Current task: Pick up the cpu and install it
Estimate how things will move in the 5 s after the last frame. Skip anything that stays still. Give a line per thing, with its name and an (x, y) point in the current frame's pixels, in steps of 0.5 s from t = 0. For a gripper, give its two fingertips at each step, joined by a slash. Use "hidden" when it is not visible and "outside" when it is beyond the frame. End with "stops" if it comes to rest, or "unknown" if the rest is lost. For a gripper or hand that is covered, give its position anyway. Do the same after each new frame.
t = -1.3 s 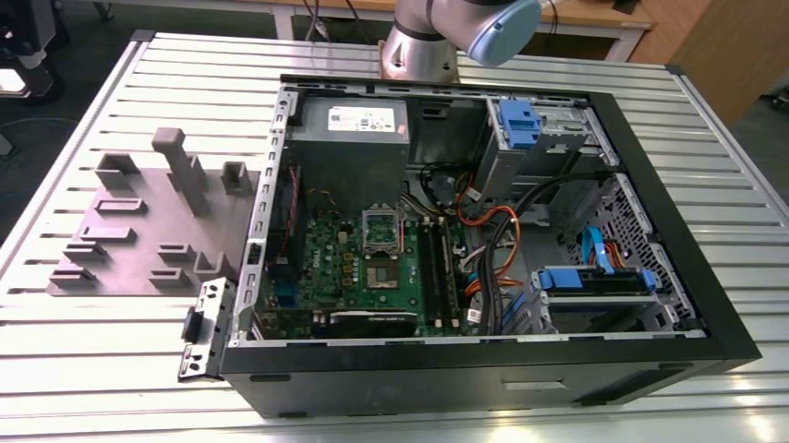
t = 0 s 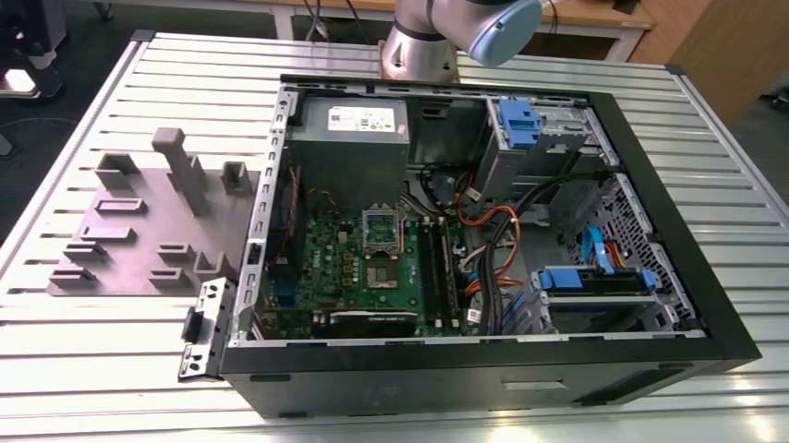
silver square CPU: (16, 81) (19, 81) (21, 81) (24, 81) (27, 81) (29, 82) (31, 82) stops
gripper: (55, 100)/(8, 98) (57, 100)/(10, 98) (59, 100)/(12, 99) (61, 100)/(14, 99) (63, 100)/(16, 99) (65, 100)/(18, 99) (66, 100)/(20, 99) stops

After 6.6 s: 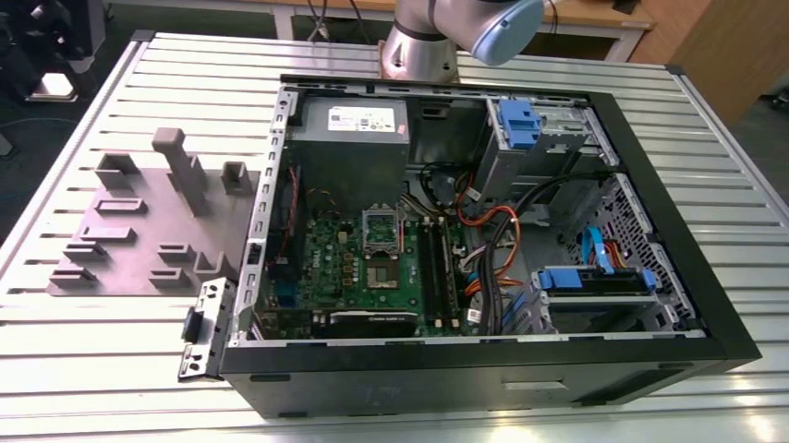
silver square CPU: (54, 85) (59, 85) (62, 86) (61, 87) (61, 88) (61, 90) (64, 90) (67, 90) (72, 90) (78, 91) (84, 91)
gripper: (90, 103)/(44, 101) (95, 103)/(48, 101) (96, 103)/(50, 101) (96, 103)/(50, 102) (94, 106)/(47, 105) (95, 107)/(48, 105) (99, 107)/(53, 105) (100, 107)/(53, 105) (100, 107)/(53, 105) (107, 107)/(61, 105) (117, 107)/(71, 106)

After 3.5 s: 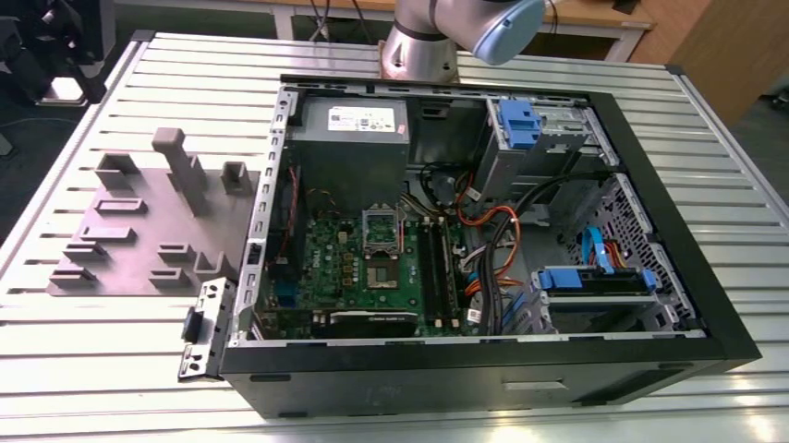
silver square CPU: (67, 90) (72, 90) (78, 91) (84, 91) (91, 91) (97, 91) (104, 91) (114, 91) (123, 91) (129, 91) (136, 92)
gripper: (100, 107)/(53, 105) (100, 107)/(53, 105) (107, 107)/(61, 105) (117, 107)/(71, 106) (124, 107)/(78, 106) (130, 107)/(84, 106) (136, 107)/(90, 106) (142, 108)/(96, 106) (155, 108)/(109, 107) (161, 108)/(115, 107) (166, 108)/(121, 107)

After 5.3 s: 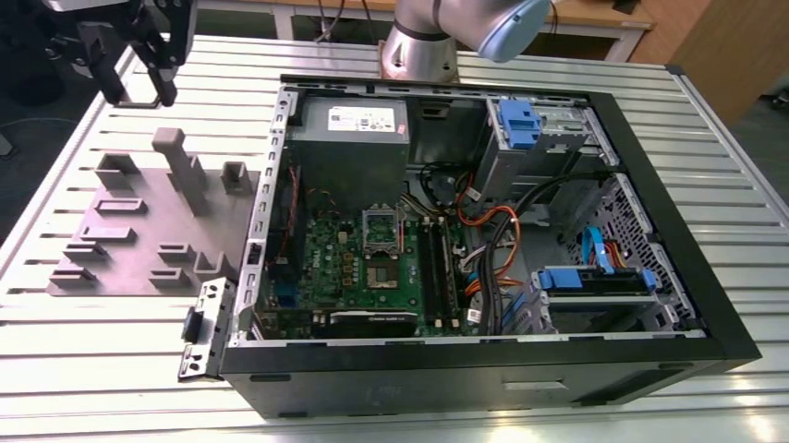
silver square CPU: (139, 92) (139, 97) (141, 101) (152, 102) (162, 102) (172, 103) (183, 104) (194, 104) (205, 105) (209, 105) (213, 105)
gripper: (170, 109)/(125, 107) (169, 115)/(124, 114) (173, 117)/(127, 116) (183, 118)/(137, 116) (192, 118)/(147, 116) (202, 118)/(157, 117) (212, 118)/(167, 117) (222, 118)/(177, 117) (233, 118)/(189, 117) (240, 119)/(196, 117) (244, 119)/(199, 117)

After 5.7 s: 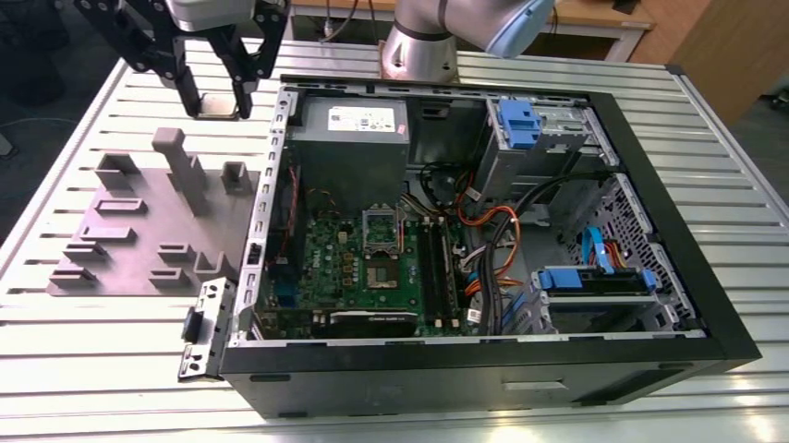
silver square CPU: (218, 105) (220, 105) (222, 105) (223, 105) (228, 105) (236, 105) (244, 106) (252, 106) (260, 107) (268, 107) (275, 107)
gripper: (246, 119)/(202, 117) (248, 119)/(204, 117) (250, 119)/(206, 117) (250, 119)/(206, 117) (254, 119)/(209, 118) (262, 119)/(218, 118) (271, 119)/(227, 118) (281, 119)/(237, 118) (289, 119)/(245, 118) (295, 120)/(251, 118) (301, 120)/(258, 118)

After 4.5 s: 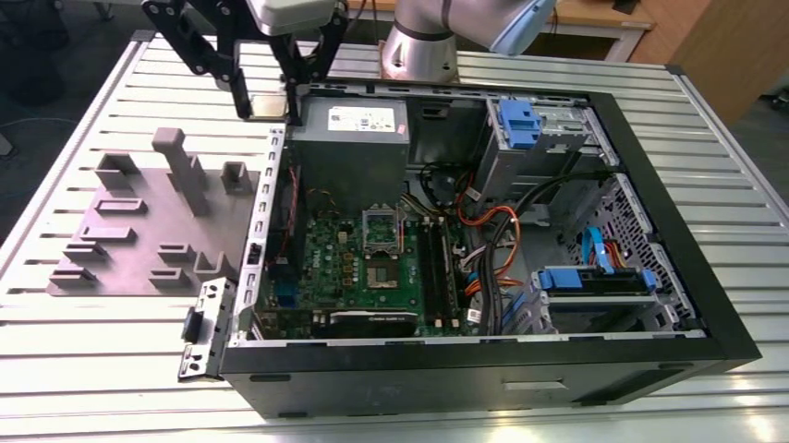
silver square CPU: (268, 107) (275, 107) (286, 108) (301, 109) (318, 111) (328, 113) (341, 119) (360, 123) (374, 125) (388, 127) (401, 129)
gripper: (295, 120)/(251, 118) (301, 120)/(258, 118) (310, 120)/(267, 119) (325, 120)/(282, 119) (343, 121)/(301, 120) (353, 125)/(310, 124) (364, 131)/(321, 130) (385, 134)/(343, 132) (406, 136)/(364, 135) (429, 138)/(388, 137) (437, 140)/(396, 139)

